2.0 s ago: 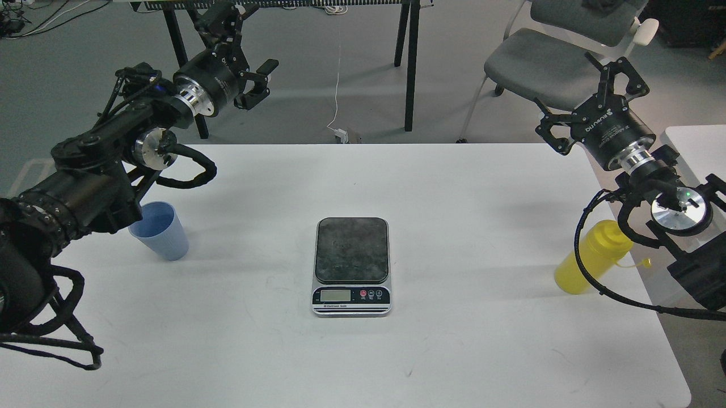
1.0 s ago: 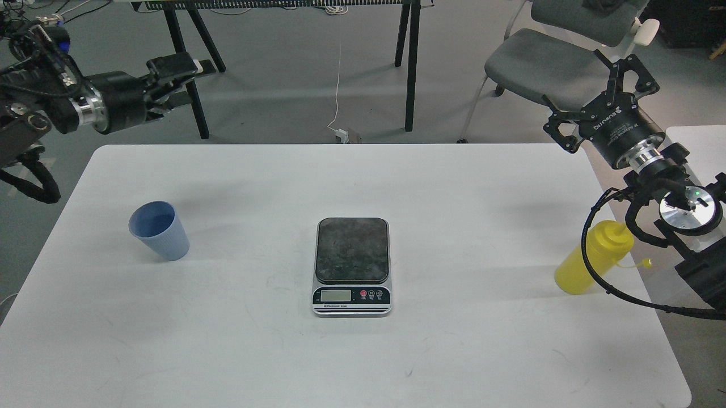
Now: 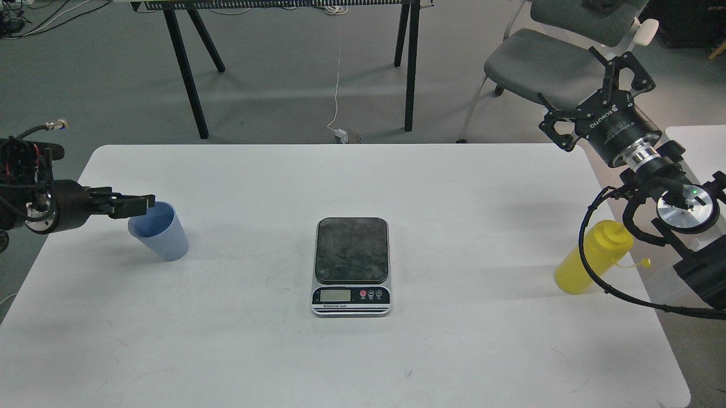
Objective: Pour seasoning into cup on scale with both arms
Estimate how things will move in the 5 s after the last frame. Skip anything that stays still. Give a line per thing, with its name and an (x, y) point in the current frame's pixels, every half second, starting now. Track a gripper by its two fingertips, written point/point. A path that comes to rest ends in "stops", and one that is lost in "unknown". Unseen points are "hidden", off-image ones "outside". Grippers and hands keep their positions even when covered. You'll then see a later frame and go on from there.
blue plastic cup: (160, 230) (161, 230) (161, 230) (158, 229) (187, 217) (268, 217) (349, 218) (351, 229) (349, 232) (354, 233) (356, 233)
robot's left gripper: (153, 199)/(113, 191) (161, 213)/(124, 206) (156, 220)/(138, 216) (131, 222)/(130, 222) (154, 195)/(154, 195) (265, 156)/(264, 155) (354, 190)/(353, 189) (345, 212)/(344, 211) (345, 212)/(343, 210) (356, 218)/(345, 206) (369, 149)/(348, 138)

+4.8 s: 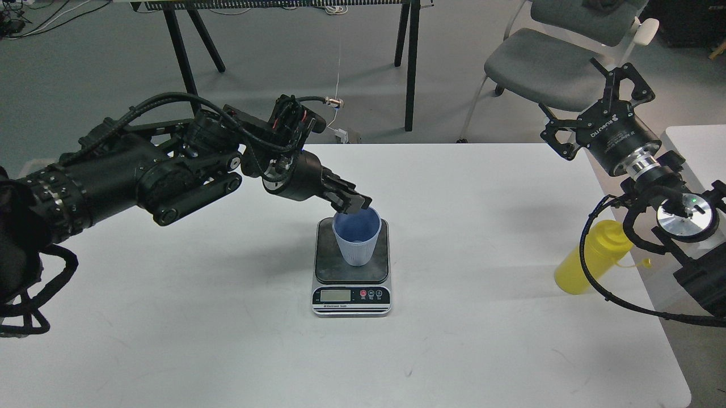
yellow squeeze bottle: (592, 257) (592, 257) (592, 257) (592, 257) (592, 257) (591, 256) (590, 254) (591, 251) (597, 250) (621, 192) (550, 60)
robot's left gripper: (368, 206)/(352, 191) outside outside/(164, 36) (133, 12)/(177, 48) (127, 16)/(171, 52) (128, 17)/(172, 52) (128, 21)/(171, 57) (125, 25)/(169, 60) (124, 25)/(167, 60) (123, 21)/(167, 56) (130, 10)/(174, 46)
robot's right gripper: (592, 60)/(544, 100) (598, 56)/(549, 96) outside/(680, 59) outside/(704, 225) (659, 286)/(615, 301) (631, 255)/(588, 271) (616, 240)/(573, 257) (613, 227)/(578, 240) (606, 220)/(580, 230) (621, 146)/(597, 161) (510, 43)/(509, 66)

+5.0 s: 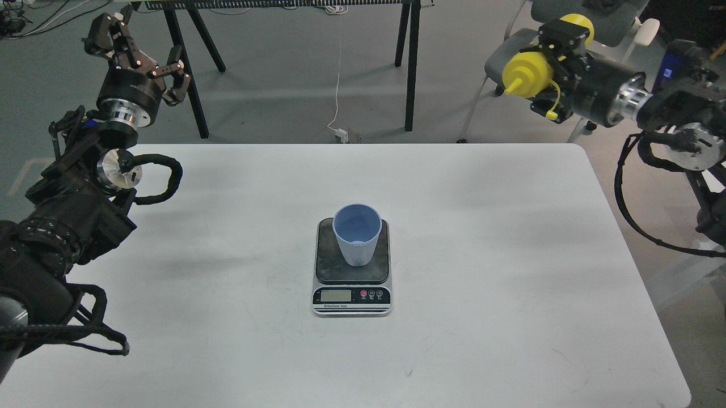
yellow squeeze bottle: (548, 57) (402, 57) (356, 75) (336, 103) (338, 122) (340, 122) (339, 128) (392, 85) (466, 88) (573, 109) (632, 161)
robot's right gripper: (506, 42)/(506, 65) (368, 75)/(385, 80) (324, 114)/(342, 105) (333, 155)/(347, 140) (331, 152)/(345, 137) (327, 156)/(342, 143) (323, 158)/(338, 146) (354, 115)/(370, 109) (437, 90)/(440, 110) (568, 47)/(547, 67) (653, 129)/(626, 136)

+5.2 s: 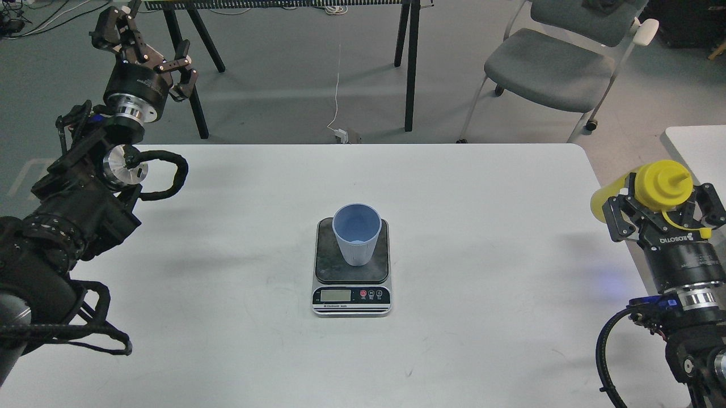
yellow squeeze bottle: (641, 193) (624, 247) (618, 241) (591, 245) (585, 241) (579, 237) stops
robot's right gripper: (660, 163)/(635, 166) (646, 223)/(625, 220) (640, 219)/(619, 216) (611, 223)/(591, 220) (615, 230)/(567, 222) (615, 232)/(565, 225) (631, 246)/(577, 244) (724, 252)/(663, 269) outside outside/(723, 150) (649, 21)/(607, 74)

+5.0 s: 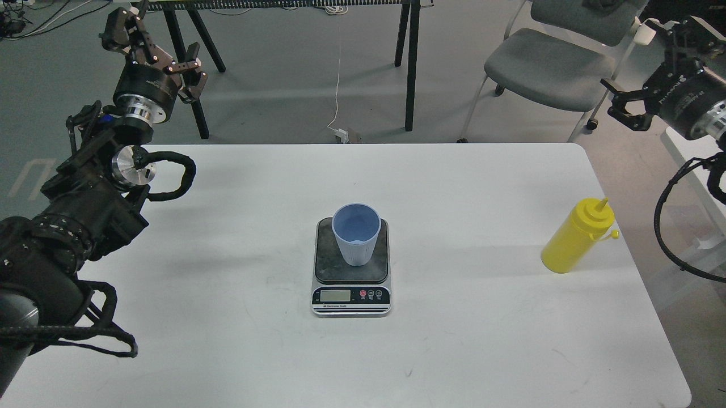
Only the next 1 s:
robot's left gripper: (147, 6)/(193, 45) (152, 1)/(198, 41) outside/(200, 29)
robot's right gripper: (646, 19)/(603, 73) (555, 5)/(507, 55) (557, 38)/(510, 82)

